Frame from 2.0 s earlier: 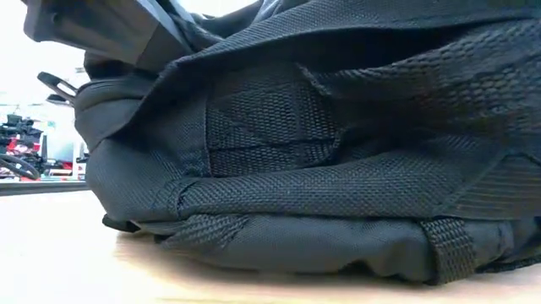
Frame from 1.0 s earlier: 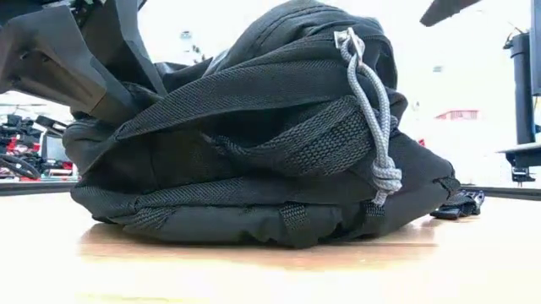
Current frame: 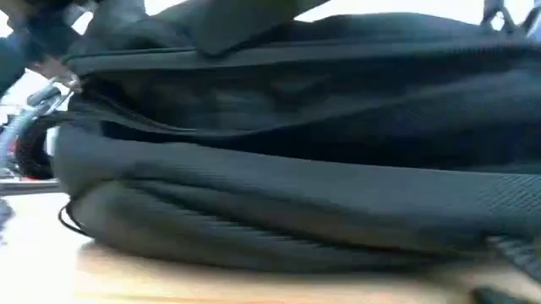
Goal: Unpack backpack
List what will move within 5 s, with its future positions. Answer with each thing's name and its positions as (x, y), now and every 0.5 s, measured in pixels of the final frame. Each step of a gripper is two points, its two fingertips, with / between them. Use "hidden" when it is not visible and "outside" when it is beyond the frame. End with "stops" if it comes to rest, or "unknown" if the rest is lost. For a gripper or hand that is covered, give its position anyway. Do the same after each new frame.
black backpack: (330, 148) (372, 145) (376, 144) (380, 144) (380, 144) stops
left gripper: (80, 89)/(114, 55) (163, 8)/(159, 2) outside outside outside outside outside outside outside outside outside
right gripper: (201, 49)/(213, 55) (226, 95)/(235, 105) outside outside outside outside outside outside outside outside outside

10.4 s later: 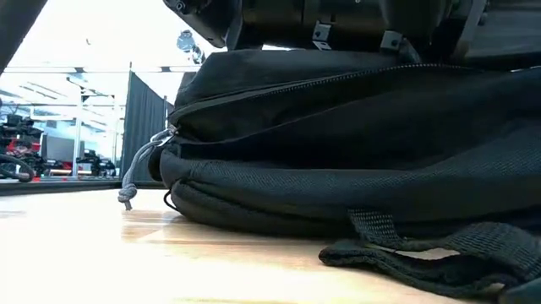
black backpack: (372, 144) (372, 144) (388, 142) (400, 142) (402, 139) (389, 131) (385, 120) (407, 127) stops
left gripper: outside outside (522, 55)/(535, 41) (425, 73)/(437, 61) (272, 117)/(287, 108) (46, 114)/(68, 106) outside outside (136, 136)/(151, 117) (204, 162)/(215, 132) (219, 163)/(230, 134)

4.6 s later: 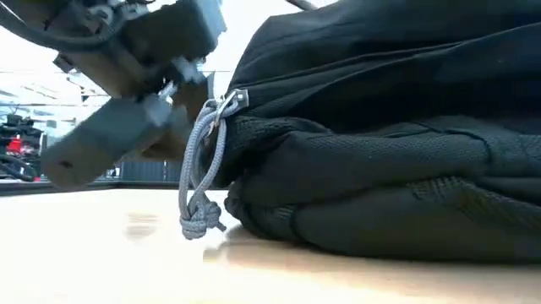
black backpack: (410, 128) (410, 128) (410, 128) (415, 128) (418, 125) (418, 118) (418, 118) (418, 118) (391, 115) (314, 103) (284, 103)
left gripper: (218, 167)/(228, 135) (220, 162)/(230, 133) (203, 167)/(227, 122) (224, 158)/(254, 104) (245, 141)/(270, 95) (263, 118)/(271, 100) (265, 118)/(272, 101) (259, 115)/(266, 100) (258, 97)/(264, 84) (238, 49)/(245, 40) (223, 47)/(232, 39)
right gripper: outside outside outside outside outside outside outside outside (463, 106)/(478, 110) (380, 85)/(393, 90) (343, 90)/(354, 94)

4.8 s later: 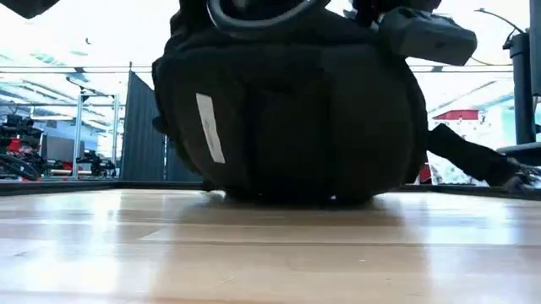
black backpack: (292, 101) (273, 106) (280, 133) (282, 143) (278, 140) (275, 142) stops
left gripper: (228, 42)/(237, 34) (216, 55)/(224, 46) (208, 102)/(217, 90) (209, 117)/(218, 104) (204, 58)/(213, 47) outside outside (133, 11)/(134, 6) (140, 30)/(143, 23) (154, 37)/(156, 31) (162, 37)/(165, 30)
right gripper: (348, 84)/(360, 89) (334, 97)/(346, 101) (344, 142)/(355, 147) (345, 161)/(357, 166) (355, 127)/(365, 131) (377, 48)/(385, 54) outside outside (481, 80)/(485, 86) (447, 78)/(451, 83) (415, 90)/(418, 95)

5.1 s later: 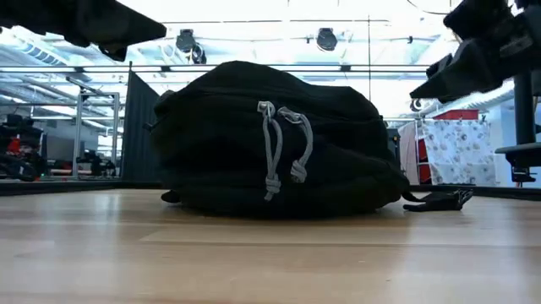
left gripper: (163, 36)/(167, 30) (172, 45)/(176, 38) (187, 48)/(190, 42) (187, 62)/(190, 56) (172, 82)/(176, 76) (160, 85)/(163, 80) (145, 76)/(148, 70) (126, 65)/(130, 59) stops
right gripper: (409, 94)/(413, 99) (422, 100)/(425, 106) (426, 104)/(429, 110) (429, 107)/(432, 113) (426, 111)/(430, 117) (426, 104)/(429, 110) (428, 100)/(431, 106) (430, 102)/(433, 108) (432, 88)/(436, 94) (435, 70)/(438, 76) (437, 55)/(440, 62)

